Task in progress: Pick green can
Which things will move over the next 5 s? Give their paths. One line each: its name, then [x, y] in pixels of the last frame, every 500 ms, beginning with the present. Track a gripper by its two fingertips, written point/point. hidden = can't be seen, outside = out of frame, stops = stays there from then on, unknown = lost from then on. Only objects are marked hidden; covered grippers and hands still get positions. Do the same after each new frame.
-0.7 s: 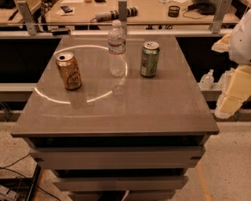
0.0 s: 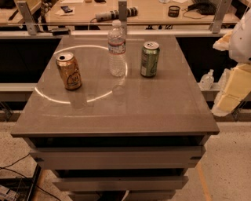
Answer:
robot gripper: [217, 112]/[215, 47] [204, 99]/[217, 44] [191, 86]/[219, 41] [182, 78]/[209, 41] [175, 72]/[197, 38] [167, 67]/[186, 36] [158, 62]/[176, 36] [154, 63]/[169, 37] [149, 63]/[162, 38] [145, 68]/[157, 42] [143, 66]/[155, 46]

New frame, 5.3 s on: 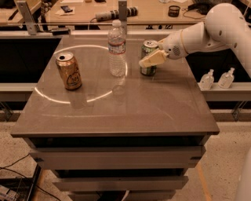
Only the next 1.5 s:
green can: [149, 58] [151, 55] [156, 47] [160, 42]
robot gripper: [141, 64]/[153, 49] [143, 60]/[154, 47] [148, 52]/[159, 38] [152, 45]/[164, 32]

